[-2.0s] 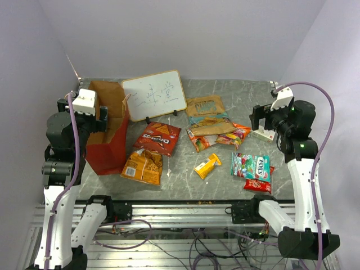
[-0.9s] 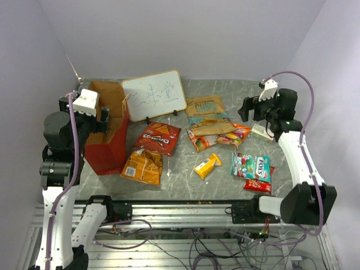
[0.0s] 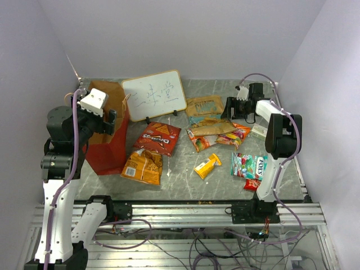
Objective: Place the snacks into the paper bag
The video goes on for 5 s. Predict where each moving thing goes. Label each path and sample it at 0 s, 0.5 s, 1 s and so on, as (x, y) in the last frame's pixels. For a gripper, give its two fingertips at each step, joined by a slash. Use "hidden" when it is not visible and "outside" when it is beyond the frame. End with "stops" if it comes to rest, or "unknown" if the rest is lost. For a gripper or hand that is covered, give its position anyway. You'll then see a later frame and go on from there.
gold and teal chip bag: (209, 115) (208, 114) (210, 111) (217, 120) (212, 113) (204, 116) (200, 132) (200, 149) (200, 160) (202, 164) (205, 166)
robot's left gripper: (94, 104)/(116, 114) (98, 104)/(119, 114) (99, 100)/(120, 112) (101, 89)/(120, 104) (123, 71)/(139, 90) (168, 92)/(175, 114) (182, 108)/(183, 131) (177, 107)/(176, 129) (180, 113)/(176, 135) (192, 119)/(184, 139) (197, 118)/(188, 136)
robot's right gripper: (221, 118)/(231, 118) (220, 120)/(222, 121) (223, 106)/(224, 106) (225, 99)/(225, 98) (222, 88)/(223, 88) (211, 92)/(211, 91) (199, 109)/(199, 108) (192, 130)/(192, 129) (189, 142)/(189, 141) (192, 145)/(192, 143) (195, 144)/(195, 142)

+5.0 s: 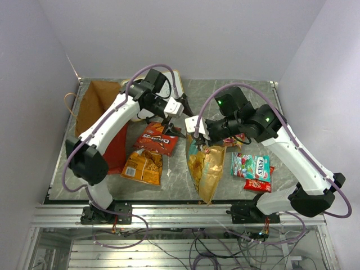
gold and teal chip bag: (205, 166) (207, 165) (207, 152) (195, 120) (181, 101) (154, 75) (113, 78) (97, 86) (95, 94) (98, 101) (104, 113)
robot's left gripper: (195, 119)/(187, 137) (203, 128)/(192, 143) (193, 135)/(193, 135) (181, 112)/(181, 112) (158, 98)/(158, 98) (118, 78)/(118, 78) (77, 85)/(77, 85) (76, 94)/(76, 94) (79, 102)/(79, 102) (81, 106)/(81, 106) (91, 120)/(91, 120)
robot's right gripper: (195, 144)/(195, 142) (197, 143)/(197, 142) (199, 141)/(199, 140) (201, 134)/(204, 107) (212, 98)/(229, 70) (235, 88)/(257, 67) (236, 99)/(256, 82) (235, 103)/(254, 87) (234, 108)/(253, 91) (234, 110)/(252, 94) (232, 116)/(249, 99)

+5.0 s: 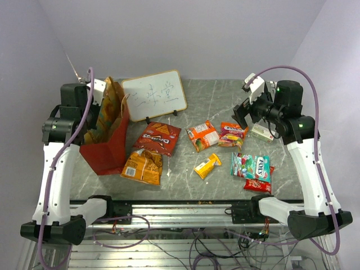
gold and teal chip bag: (104, 113) (104, 124) stops
red Doritos bag: (157, 138) (157, 138) (157, 138) (157, 138) (157, 138) (157, 135) (170, 123) (180, 114) (188, 110) (212, 105) (224, 108)
robot's left gripper: (89, 117)/(89, 117) (97, 131)/(98, 131) (91, 121)/(100, 125) (78, 105)/(100, 112) (81, 104)/(103, 112) (85, 105)/(108, 114) (99, 91)/(120, 105) (117, 86)/(133, 103) (143, 94)/(154, 115) (164, 104)/(171, 123) (181, 108)/(187, 126)
robot's right gripper: (232, 115)/(249, 99) (226, 128)/(240, 111) (213, 139)/(222, 121) (181, 157)/(184, 137) (167, 160)/(169, 140) (164, 143)/(165, 139) (173, 115)/(174, 114) (187, 101)/(188, 100) (202, 99)/(203, 98) (224, 91)/(225, 90) (232, 92)/(233, 92)

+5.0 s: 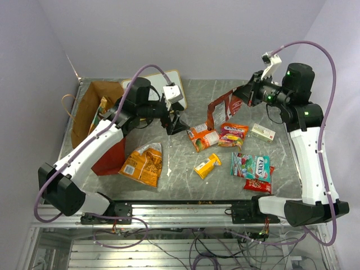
red Doritos bag: (225, 109) (229, 109) (228, 109) (228, 109) (227, 110) (220, 109) (194, 97) (138, 70) (93, 82) (103, 107) (104, 121)
robot's left gripper: (184, 110)/(190, 128) (198, 111)/(202, 130) (212, 115)/(217, 133) (216, 115)/(222, 131) (219, 119)/(221, 123) (211, 121)/(211, 121) (184, 108)/(184, 109) (120, 87)/(120, 88) (83, 104)/(83, 104) (98, 118)/(98, 118) (100, 128)/(100, 128)
robot's right gripper: (233, 92)/(234, 91) (236, 91)/(236, 91) (237, 91)/(237, 91) (237, 93)/(237, 93) (237, 94)/(238, 95) (235, 100)/(240, 98) (233, 112)/(242, 100) (229, 126)/(237, 116) (229, 128)/(237, 118) (228, 133)/(236, 123) (227, 135)/(234, 126)

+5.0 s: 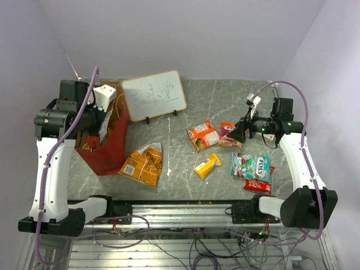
red Doritos bag: (104, 121) (102, 120) (103, 121) (106, 123) (111, 127) stops
robot's left gripper: (100, 128)/(100, 128) (102, 127)/(102, 127) (99, 129)/(99, 129) (100, 133)/(103, 134) (99, 129)/(105, 130) (104, 118)/(107, 119) (96, 107)/(103, 109) (99, 110)/(114, 124) (127, 143)/(131, 160) (139, 170)/(137, 186) (138, 172)/(135, 186)
robot's right gripper: (227, 135)/(234, 125) (227, 136)/(234, 127) (227, 137)/(234, 128) (227, 138)/(233, 129) (226, 138)/(233, 129) (226, 138)/(233, 129) (226, 138)/(233, 129) (225, 140)/(232, 131) stops

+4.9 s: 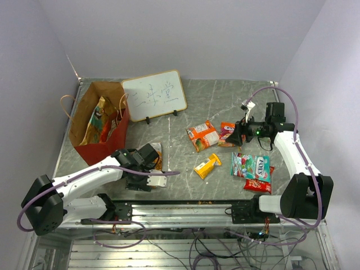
orange Kettle chip bag: (143, 165) (143, 164) (144, 163) (145, 163) (147, 162) (148, 162) (148, 162) (148, 162) (150, 161) (164, 151) (172, 142)
robot's left gripper: (138, 172)/(135, 186) (139, 174)/(137, 182) (138, 176)/(137, 182) (138, 179)/(137, 180) (144, 180)/(144, 180) (151, 176)/(150, 180) (147, 170)/(142, 183) (147, 173)/(142, 184) (148, 175)/(148, 176) (165, 147)/(165, 147) (176, 128)/(176, 128)
robot's right gripper: (226, 140)/(233, 133) (226, 140)/(233, 133) (226, 141)/(233, 134) (226, 141)/(233, 134) (226, 141)/(233, 134) (226, 141)/(233, 134) (226, 141)/(234, 134) (226, 141)/(234, 135) (226, 141)/(234, 135) (225, 130)/(232, 122) (202, 129)/(205, 114)

